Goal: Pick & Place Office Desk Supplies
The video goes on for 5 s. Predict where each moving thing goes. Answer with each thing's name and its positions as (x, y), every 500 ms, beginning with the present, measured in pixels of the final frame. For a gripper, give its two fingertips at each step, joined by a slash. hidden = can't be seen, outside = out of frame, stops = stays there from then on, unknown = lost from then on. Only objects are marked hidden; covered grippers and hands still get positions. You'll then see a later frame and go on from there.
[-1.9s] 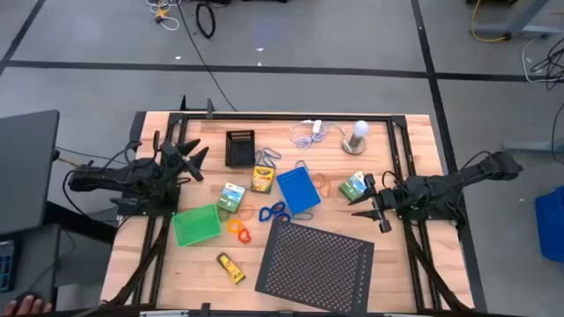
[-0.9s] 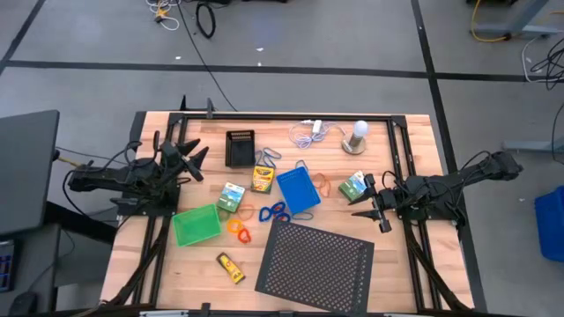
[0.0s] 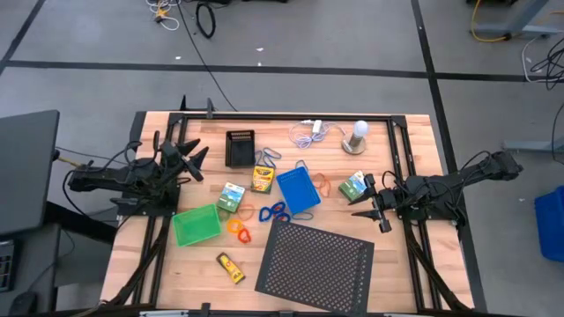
robot's left gripper: (201, 140)/(209, 147) (201, 140)/(209, 147) (201, 140)/(209, 147) (200, 139)/(208, 146) (200, 138)/(208, 147) (210, 149)/(215, 159) (218, 175)/(216, 189) (222, 179)/(219, 192) (228, 178)/(227, 191) (234, 176)/(235, 188) (240, 171)/(244, 183)
robot's right gripper: (351, 214)/(348, 205) (351, 214)/(348, 205) (351, 214)/(348, 205) (351, 214)/(348, 205) (351, 214)/(348, 205) (351, 214)/(348, 205) (353, 210)/(350, 200) (358, 195)/(355, 186) (355, 188)/(354, 178) (344, 192)/(344, 184) (335, 187)/(336, 178)

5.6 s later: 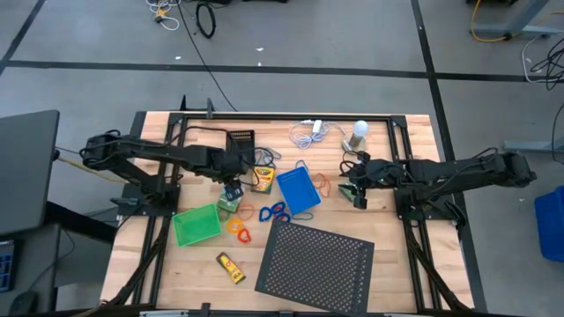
green and blue carton: (231, 197) (231, 198) (231, 200) (232, 202) (234, 200) (236, 195) (238, 187) (241, 176) (244, 161) (244, 148) hidden
tan rubber band: (246, 212) (246, 212) (246, 212) (246, 212) (246, 212) (248, 210) (251, 199) stops
robot's left gripper: (234, 174)/(239, 185) (237, 181)/(237, 193) (237, 186)/(237, 197) (237, 191)/(237, 197) (235, 193)/(235, 194) (241, 185)/(241, 185) (240, 178)/(240, 178) (240, 167)/(240, 167) (242, 149)/(242, 149) (242, 132)/(242, 132) (238, 126)/(238, 127)

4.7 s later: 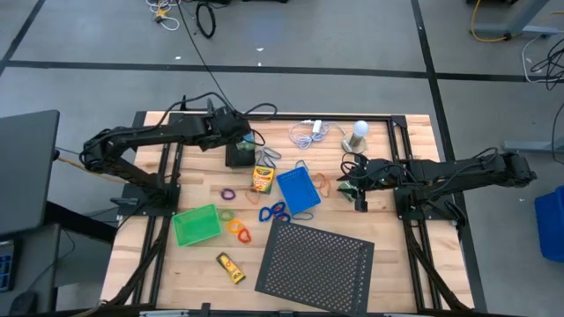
robot's left gripper: (241, 131)/(241, 131) (239, 127)/(239, 127) (238, 126)/(238, 126) (241, 132)/(241, 132) (241, 132)/(244, 138) (242, 130)/(247, 143) (245, 130)/(250, 144) (253, 170)/(253, 184) (258, 185)/(256, 199) (257, 182)/(256, 196) (256, 186)/(256, 191)

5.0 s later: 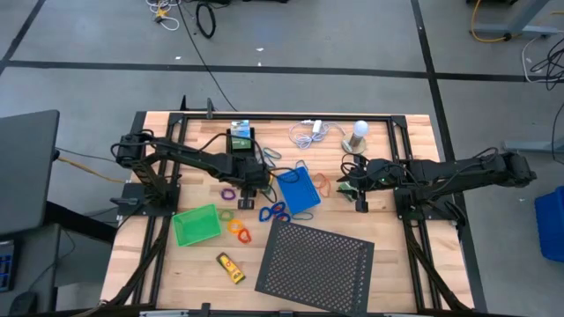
robot's left gripper: (256, 186)/(256, 191) (249, 194)/(249, 194) (237, 194)/(237, 194) (208, 206)/(208, 206) (205, 213)/(205, 213) (209, 210)/(210, 220) (202, 203)/(204, 218) (213, 189)/(216, 205) (239, 183)/(241, 198) (228, 188)/(231, 201) (230, 190)/(232, 202)

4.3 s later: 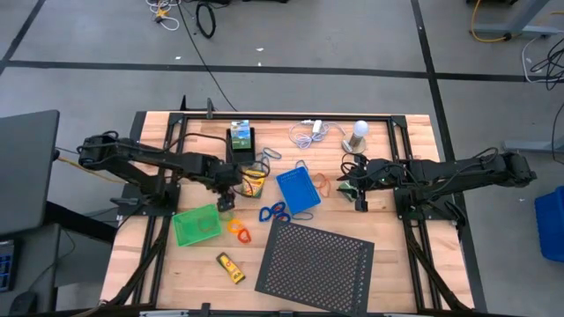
robot's left gripper: (230, 185)/(233, 199) (229, 191)/(232, 204) (232, 194)/(233, 196) (243, 185)/(243, 185) (279, 165)/(279, 165) (297, 177)/(297, 177) (299, 174)/(297, 185) (259, 181)/(258, 196) (240, 201)/(241, 215) (227, 206)/(228, 219) (228, 203)/(229, 211)

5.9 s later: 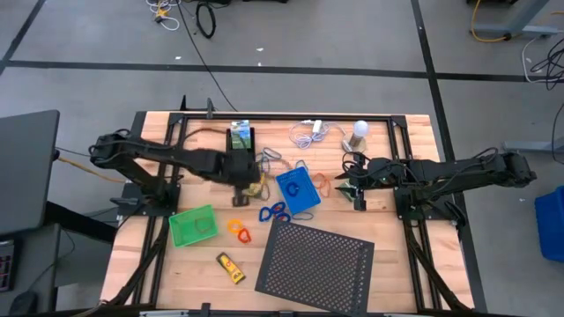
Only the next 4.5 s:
yellow-orange hair tie: (234, 226) (234, 226) (234, 226) (234, 226) (234, 226) (234, 226) (236, 227) (238, 228) (239, 228) (254, 208)
robot's left gripper: (254, 179)/(254, 179) (283, 170)/(283, 171) (289, 171)/(289, 177) (272, 170)/(271, 185) (246, 196)/(245, 211) (238, 210)/(239, 225) (234, 214)/(235, 225) (236, 218)/(236, 222) (236, 223)/(236, 223) (250, 197)/(250, 197)

